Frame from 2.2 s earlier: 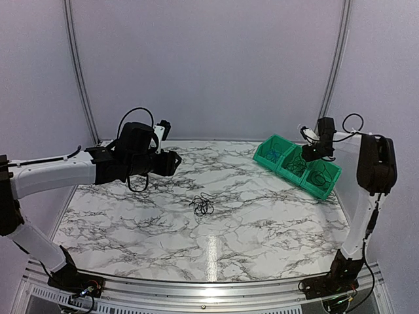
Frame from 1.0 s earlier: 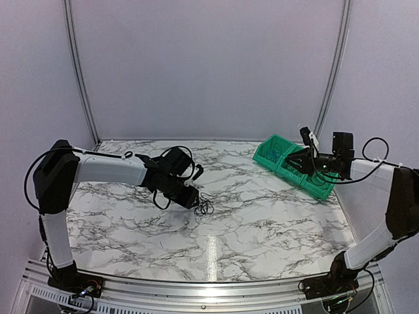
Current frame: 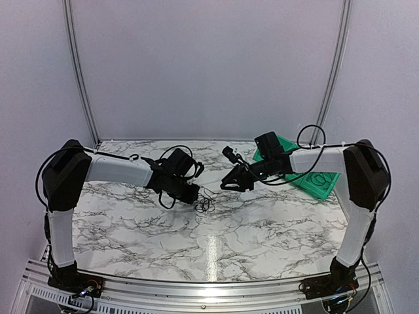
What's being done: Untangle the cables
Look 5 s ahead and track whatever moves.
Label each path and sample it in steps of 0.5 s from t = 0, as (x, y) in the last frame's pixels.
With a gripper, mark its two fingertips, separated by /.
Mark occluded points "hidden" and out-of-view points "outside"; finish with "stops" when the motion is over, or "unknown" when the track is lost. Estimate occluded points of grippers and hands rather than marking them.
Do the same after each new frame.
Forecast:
thin black cable: (205, 201) (212, 205) (216, 210) (213, 208) (212, 207) (211, 206) (199, 195) (164, 162) (125, 125) (170, 161) (195, 169)
thin black cable: (204, 204) (213, 207) (218, 212) (213, 209) (213, 209) (212, 208) (210, 204) (207, 199) (208, 199) (217, 197) (218, 196)
robot's left gripper: (195, 198)/(197, 198) (202, 210)/(203, 210) (206, 211)/(206, 211) (184, 178)/(186, 179) (191, 203)/(199, 205) (201, 203)/(206, 204) (185, 195)/(185, 195) (145, 157)/(145, 157) (112, 127)/(112, 127) (154, 160)/(154, 160) (191, 160)/(191, 160)
robot's right gripper: (222, 187)/(223, 182) (218, 198)/(221, 194) (216, 211)/(218, 209) (214, 207)/(216, 204) (213, 207)/(216, 203) (213, 207)/(216, 203) (213, 206)/(216, 202) (215, 203)/(217, 199) (214, 202)/(217, 198) (228, 178)/(232, 171) (224, 171)/(226, 163)

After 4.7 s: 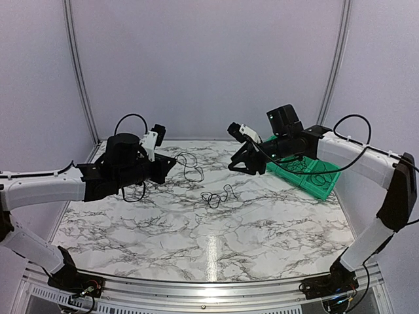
thin black cable: (190, 167) (200, 172) (206, 174) (212, 164) (240, 145) (285, 131) (298, 139) (299, 154) (298, 162) (297, 166) (297, 166)
robot's left gripper: (175, 161)/(175, 161) (193, 167)/(193, 167) (192, 167)/(192, 167) (190, 169)/(190, 169) (193, 160)/(193, 160) (186, 165)/(193, 167) (186, 166)/(193, 168) stops
robot's right gripper: (229, 168)/(232, 160) (217, 177)/(218, 172) (214, 181)/(214, 180) (233, 153)/(233, 152) (275, 122)/(275, 122) (295, 115)/(295, 115) (314, 122)/(315, 122) (311, 141)/(311, 141) (304, 161)/(305, 161) (302, 161)/(306, 160) (291, 135)/(297, 131)

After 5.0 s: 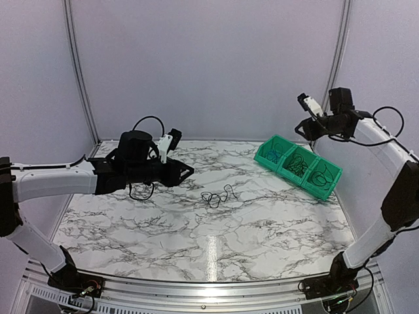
thin black cable: (218, 196) (218, 196) (217, 197) (218, 195) (225, 198) (233, 199) (237, 197) (232, 191) (221, 178) (248, 166) (268, 166)
robot's left gripper: (186, 169)/(193, 171) (189, 186)/(197, 188) (190, 186)/(198, 187) (188, 184)/(196, 186) (190, 194)/(198, 196) (205, 206)/(213, 208) (218, 200)/(225, 199) (219, 197)/(219, 197) (189, 193)/(190, 193) (183, 190)/(187, 189) (177, 188)/(182, 187)
robot's right gripper: (295, 131)/(301, 127) (243, 191)/(247, 185) (229, 191)/(233, 186) (231, 189)/(231, 189) (237, 190)/(238, 190) (250, 185)/(250, 185) (250, 185)/(251, 184) (254, 175)/(254, 175) (288, 136)/(289, 136) (296, 149)/(296, 149) (316, 100)/(317, 100)

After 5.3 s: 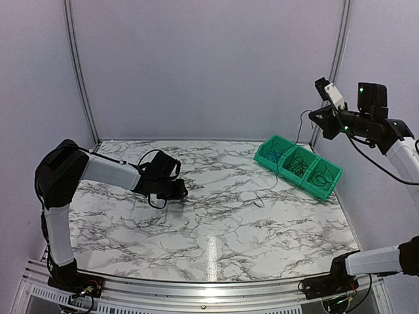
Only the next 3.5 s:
thin black cable: (278, 169) (285, 146) (323, 155) (324, 162) (321, 172) (321, 176) stops
robot's left gripper: (181, 194)/(187, 193) (200, 146)/(208, 146) (192, 171)/(200, 173) (192, 171)/(201, 173) (193, 172)/(201, 174) (193, 174)/(201, 176) (193, 174)/(201, 176) (160, 144)/(171, 144)
robot's right gripper: (310, 115)/(310, 115) (311, 113)/(311, 113) (345, 107)/(346, 107) (349, 121)/(349, 121) (340, 145)/(341, 145) (335, 164)/(338, 164) (337, 159)/(344, 158) (329, 153)/(342, 148)

